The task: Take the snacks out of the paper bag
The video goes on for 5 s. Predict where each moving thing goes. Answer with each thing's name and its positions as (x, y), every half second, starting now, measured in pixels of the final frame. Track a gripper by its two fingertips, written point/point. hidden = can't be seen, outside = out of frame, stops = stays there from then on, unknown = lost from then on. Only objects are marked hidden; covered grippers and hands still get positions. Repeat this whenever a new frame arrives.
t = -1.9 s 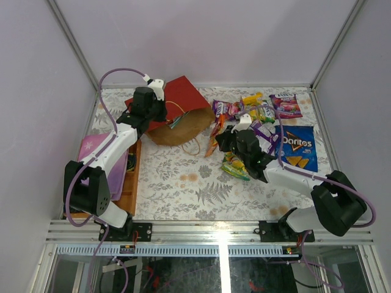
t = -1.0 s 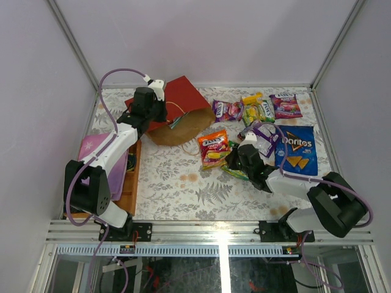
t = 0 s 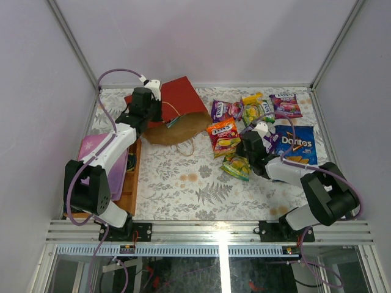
red paper bag: (170, 112) (167, 110) (164, 111) (164, 111) (163, 111) (163, 111) (162, 111) (160, 111) (156, 109) stops
orange Fox's candy packet: (224, 138) (217, 139) (213, 143) stops
teal Fox's candy packet: (170, 116) (167, 114) (164, 114) (164, 114) (164, 114) (164, 114) (163, 114) (161, 114) (158, 113) (157, 113) (158, 116)
robot's left gripper: (161, 112)/(161, 112) (146, 111)/(146, 111) (140, 111)/(140, 111) (140, 110)/(140, 110) (144, 111)/(144, 111) (148, 112)/(148, 112) (147, 111)/(147, 111) (149, 110)/(149, 110) stops
robot's right gripper: (239, 145)/(239, 145) (231, 147)/(231, 147) (227, 150)/(227, 150) (210, 144)/(228, 144) (172, 137)/(186, 138) (160, 128)/(169, 135) (162, 123)/(169, 132) (160, 117)/(165, 126) (161, 116)/(163, 122) (160, 117)/(160, 118) (163, 122)/(163, 122)

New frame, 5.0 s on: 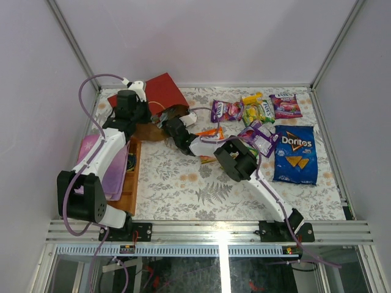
teal Fox's candy packet: (158, 116) (169, 135) (164, 149) (160, 163) (185, 172) (191, 172) (194, 176) (195, 184) stops
robot's right gripper: (163, 122)/(163, 122) (172, 135)/(172, 135) (182, 139)/(182, 139) (168, 162)/(168, 162) (203, 177)/(203, 177) (211, 177)/(211, 177) (209, 183)/(209, 183) (212, 191)/(217, 188) (204, 172)/(223, 162) (178, 156)/(194, 149) (176, 148)/(186, 146)

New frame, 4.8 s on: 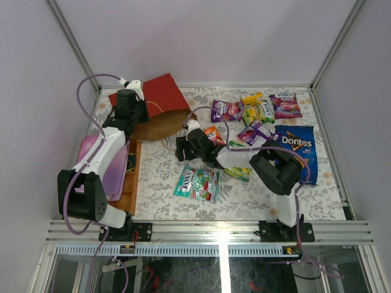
red paper bag: (154, 108) (154, 108) (155, 108) (155, 108) (155, 108) (155, 108) (155, 108) (156, 108) (160, 109) (161, 110) (169, 108)
robot's left gripper: (147, 112)/(147, 112) (149, 113)/(149, 113) (149, 112)/(149, 112) (149, 112)/(149, 112) (149, 112)/(149, 112) (150, 113)/(150, 113) (150, 113)/(150, 113) (149, 113)/(149, 113) (136, 112)/(156, 110) (123, 107)/(144, 101) (113, 95)/(133, 86)
robot's right gripper: (176, 154)/(187, 150) (172, 144)/(181, 142) (173, 143)/(174, 143) (177, 144)/(177, 144) (166, 146)/(174, 140) (167, 162)/(173, 153) (167, 155)/(172, 146) (168, 151)/(168, 151) (170, 143)/(170, 143) (166, 130)/(166, 130) (161, 107)/(161, 107)

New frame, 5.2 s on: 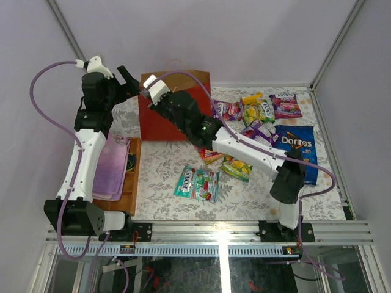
red paper bag: (175, 106) (177, 110) (173, 104) (170, 99) (173, 97) (177, 90) (175, 88) stops
robot's left gripper: (116, 89)/(137, 81) (122, 99)/(141, 91) (137, 102)/(154, 94) (177, 137)/(190, 131) (175, 130)/(188, 123) (178, 125)/(190, 117) (176, 126)/(186, 117) (165, 137)/(177, 128) (153, 121)/(168, 118) (138, 132)/(155, 127) (138, 136)/(156, 131)
robot's right gripper: (156, 95)/(156, 95) (160, 95)/(160, 95) (163, 64)/(163, 64) (158, 62)/(158, 62) (161, 75)/(161, 75) (158, 75)/(158, 75) (152, 97)/(164, 77) (169, 91)/(187, 75) (209, 124)/(228, 121) (233, 153)/(252, 154) (243, 148)/(262, 151)

